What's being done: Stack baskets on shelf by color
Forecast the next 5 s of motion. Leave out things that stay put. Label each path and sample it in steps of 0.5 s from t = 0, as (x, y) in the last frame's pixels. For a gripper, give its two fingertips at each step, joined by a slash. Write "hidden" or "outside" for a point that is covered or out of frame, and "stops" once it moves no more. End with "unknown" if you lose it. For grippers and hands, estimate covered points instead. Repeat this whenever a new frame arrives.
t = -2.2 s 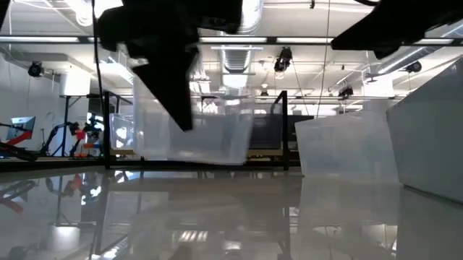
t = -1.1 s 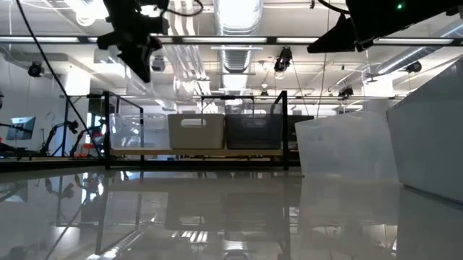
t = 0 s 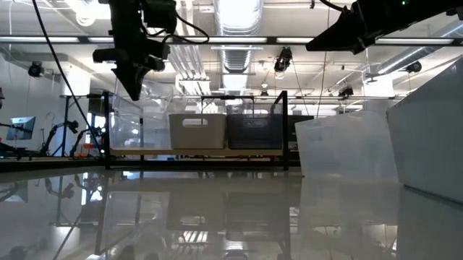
clear plastic basket: (144, 103) (141, 117) (140, 119) (140, 120) (140, 120) (140, 120) (140, 120) (140, 120) hidden hidden hidden
off-white plastic basket: (445, 136) (445, 136) (445, 136) (445, 136) (444, 120) (443, 94) (434, 96) (427, 124) (355, 133) (235, 129) (167, 136)
robot's left gripper: (136, 100)/(136, 100) (139, 100)/(135, 100) (163, 79)/(162, 78) (226, 34)/(224, 30) (237, 34)/(235, 29) outside outside outside outside outside outside
robot's right gripper: (310, 54)/(310, 54) (310, 54)/(310, 54) (312, 62)/(312, 62) (356, 68)/(355, 68) outside outside outside outside outside (132, 109)/(132, 109) (144, 90)/(150, 93)

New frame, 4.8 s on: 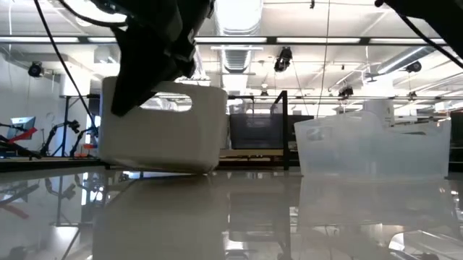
off-white plastic basket: (163, 127) (171, 145) (171, 145) (171, 145) (171, 145) (169, 130) (190, 83) (197, 144) stops
robot's left gripper: outside outside (173, 66)/(162, 51) (193, 72)/(186, 58) (182, 144)/(179, 146) (181, 92)/(181, 92) (190, 4)/(190, 4) outside (156, 75)/(126, 68) (153, 132)/(138, 133) (156, 158)/(150, 159)
robot's right gripper: (119, 108)/(121, 108) (217, 67)/(220, 69) (409, 18)/(402, 25) (399, 26)/(397, 28) (390, 32)/(389, 32) (393, 47)/(391, 46) (394, 53)/(392, 52) stops

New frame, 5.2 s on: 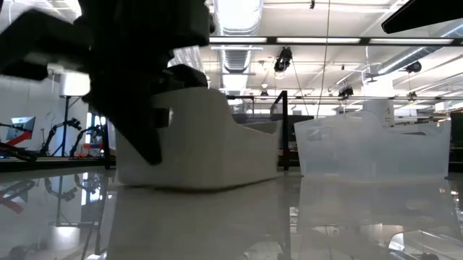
off-white plastic basket: (194, 142) (185, 67) (197, 60) (198, 87) (199, 99) (200, 109) (200, 120) stops
robot's left gripper: (154, 160)/(153, 160) (177, 72)/(177, 72) (204, 47)/(204, 47) (202, 94)/(202, 94) (198, 104)/(198, 104) (202, 102)/(200, 101) (213, 82)/(211, 80) (234, 45)/(229, 39) (265, 58)/(268, 40) (244, 64)/(248, 47) (241, 21)/outside
robot's right gripper: (393, 51)/(392, 51) (396, 55)/(394, 54) (397, 55)/(395, 54) (402, 52)/(400, 52) (408, 49)/(405, 48) (408, 48)/(405, 48) (415, 58)/(412, 57) (441, 89)/(437, 88) (460, 82)/(451, 87) outside outside

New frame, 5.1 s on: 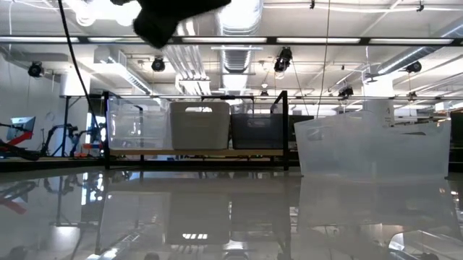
dark gray translucent basket: hidden hidden (226, 142) (226, 142) (226, 142) (231, 143) (235, 145) (234, 136) (241, 71) (255, 31) (251, 63)
robot's left gripper: outside outside outside outside (228, 62)/(224, 49) (260, 125)/(263, 121) (263, 102)/(272, 101) (242, 152)/(243, 153) (246, 37)/(246, 37) outside (244, 62)/(244, 62)
robot's right gripper: outside outside (175, 152)/(175, 152) (251, 78)/(247, 82) (429, 62)/(406, 79) (445, 102)/(426, 107) (444, 89)/(428, 91) (442, 89)/(430, 91) stops

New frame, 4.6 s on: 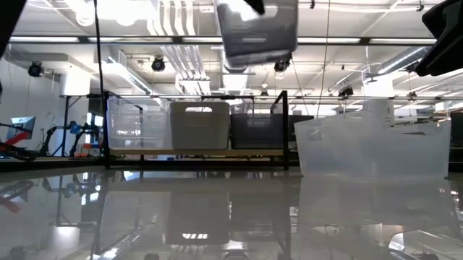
dark gray translucent basket: (257, 28) (249, 72) (249, 90) (253, 89) (256, 89) (257, 89) (256, 94) (251, 94) stops
robot's left gripper: (263, 9)/(263, 9) (247, 71)/(247, 71) (254, 83)/(254, 83) (262, 81)/(262, 81) (265, 82)/(265, 82) (271, 77)/(271, 77) (268, 88)/(268, 88) (271, 93)/(271, 93) (257, 75)/(257, 74) (247, 92)/(247, 92) (254, 87)/(254, 87)
robot's right gripper: (441, 91)/(430, 92) (441, 91)/(431, 92) (404, 35)/(402, 37) (363, 67)/(363, 67) (318, 108)/(318, 108) (285, 139)/(285, 139) (280, 133)/(280, 133) stops

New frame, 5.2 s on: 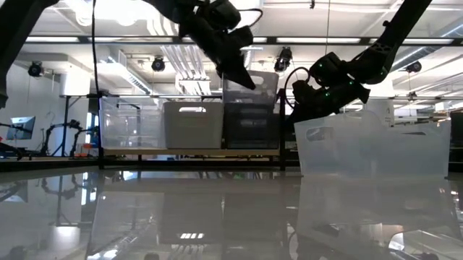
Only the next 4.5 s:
dark gray translucent basket: (250, 92) (249, 95) (249, 99) (250, 105) (250, 109) stops
robot's left gripper: (254, 89)/(254, 89) (254, 91)/(254, 91) (254, 94)/(255, 91) (259, 69)/(262, 66) (264, 88)/(264, 87) (255, 79)/(255, 79) (244, 96)/(244, 96) (249, 101)/(249, 101) (279, 60)/(279, 60) (283, 83)/(283, 83)
robot's right gripper: (278, 134)/(278, 134) (278, 134)/(278, 134) (278, 134)/(278, 134) (303, 117)/(303, 117) (306, 115)/(306, 115) (310, 129)/(310, 129) (311, 126)/(311, 126) (312, 115)/(312, 115) (320, 114)/(320, 114) (324, 99)/(324, 99)

